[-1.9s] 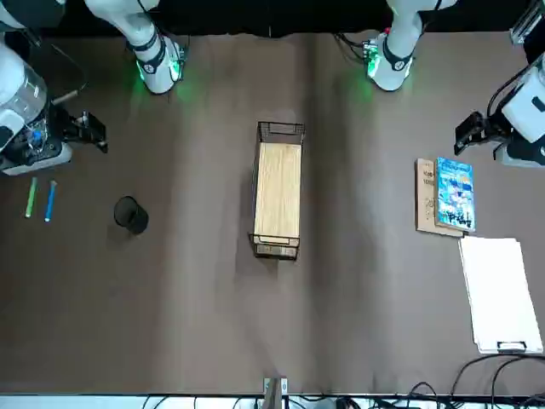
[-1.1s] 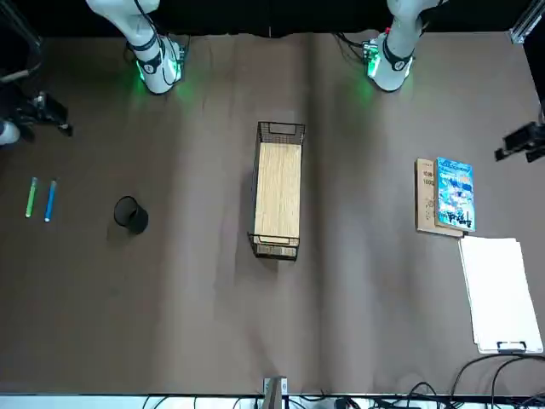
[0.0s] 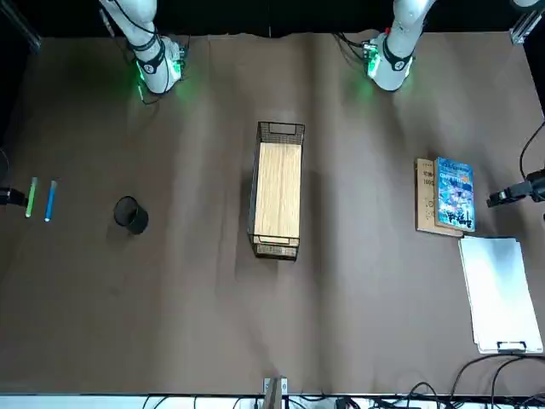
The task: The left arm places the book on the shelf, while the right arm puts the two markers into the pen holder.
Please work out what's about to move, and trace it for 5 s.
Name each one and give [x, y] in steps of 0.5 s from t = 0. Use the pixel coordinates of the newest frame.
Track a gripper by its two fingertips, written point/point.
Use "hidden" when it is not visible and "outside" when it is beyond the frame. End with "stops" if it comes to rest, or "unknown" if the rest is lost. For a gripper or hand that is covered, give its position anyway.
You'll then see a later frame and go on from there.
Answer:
blue marker: [50, 201] [50, 201] [50, 201] [50, 201] [51, 201] [58, 204] [73, 204] [75, 205] [82, 206] [94, 207] [105, 211]
blue illustrated book: [455, 194] [455, 194] [455, 194] [455, 194] [454, 194] [453, 194] [452, 195] [462, 186] [438, 184] [396, 187] [354, 191]
left gripper: [26, 202]/[24, 204] [39, 208]/[37, 212] [49, 211]/[46, 214] [53, 206]/[52, 211] [55, 207]/[53, 210] [63, 209]/[62, 214] [77, 208]/[76, 213] [79, 207]/[79, 213] [84, 206]/[83, 213] [92, 205]/[91, 212] [101, 208]/[100, 216]
right gripper: [487, 201]/[490, 205] [490, 199]/[492, 204] [479, 200]/[481, 203] [471, 197]/[473, 201] [470, 194]/[471, 199] [465, 196]/[468, 199] [465, 198]/[467, 202] [477, 192]/[479, 195] [454, 193]/[456, 196] [412, 200]/[414, 203] [369, 202]/[370, 206]

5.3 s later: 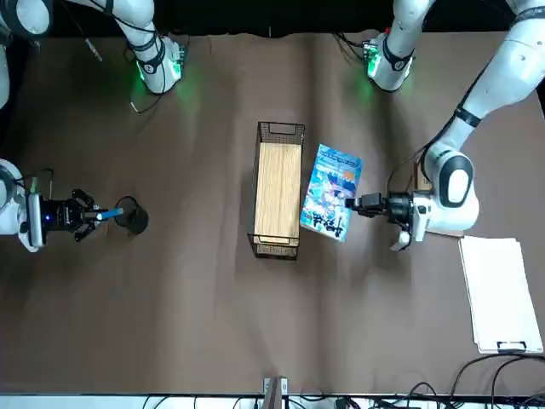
blue marker: [110, 214] [126, 216] [133, 216] stops
green marker: [32, 197] [32, 197] [32, 197] [32, 197] [32, 197] [32, 197] [32, 197] [32, 197] [32, 197] [32, 198] [45, 204]
blue illustrated book: [331, 193] [323, 195] [312, 198] [299, 201] [291, 197] [285, 195] [284, 198] [286, 201] stops
left gripper: [106, 211]/[106, 219] [110, 208]/[110, 227] [98, 206]/[97, 229] [78, 206]/[76, 228] [37, 201]/[35, 212] [14, 201]/[12, 204] [25, 206]/[23, 208] [29, 205]/[27, 207] [31, 203]/[30, 206] [34, 202]/[32, 205] [48, 208]/[47, 212]
right gripper: [346, 203]/[347, 206] [337, 203]/[339, 207] [327, 204]/[328, 208] [313, 204]/[315, 208] [306, 200]/[307, 204] [300, 198]/[301, 202] [299, 199]/[302, 205] [302, 198]/[308, 209] [306, 201]/[310, 214] [310, 203]/[313, 219] [332, 204]/[337, 218]

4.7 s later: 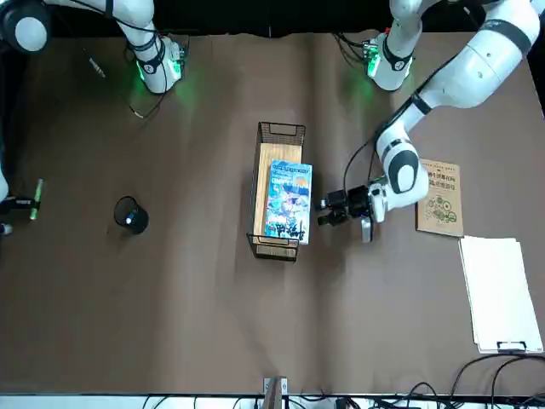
green marker: [37, 199] [52, 208] [65, 208] [77, 200] [95, 203] [111, 205] [123, 204] [128, 205] [126, 207] stops
left gripper: [40, 204]/[38, 207] [56, 212]/[55, 216] [69, 211]/[68, 216] [81, 201]/[79, 208] [95, 201]/[93, 209] [109, 202]/[106, 211] [115, 199]/[114, 218] [110, 195]/[108, 223] [97, 192]/[93, 220] [84, 189]/[77, 217] [84, 185]/[69, 210]
right gripper: [315, 205]/[318, 222] [347, 203]/[353, 215] [383, 196]/[389, 204] [421, 181]/[425, 185] [449, 160]/[452, 168] [465, 152]/[468, 151] [463, 155]/[466, 147] [458, 158]/[460, 150] [457, 161]/[460, 153] stops

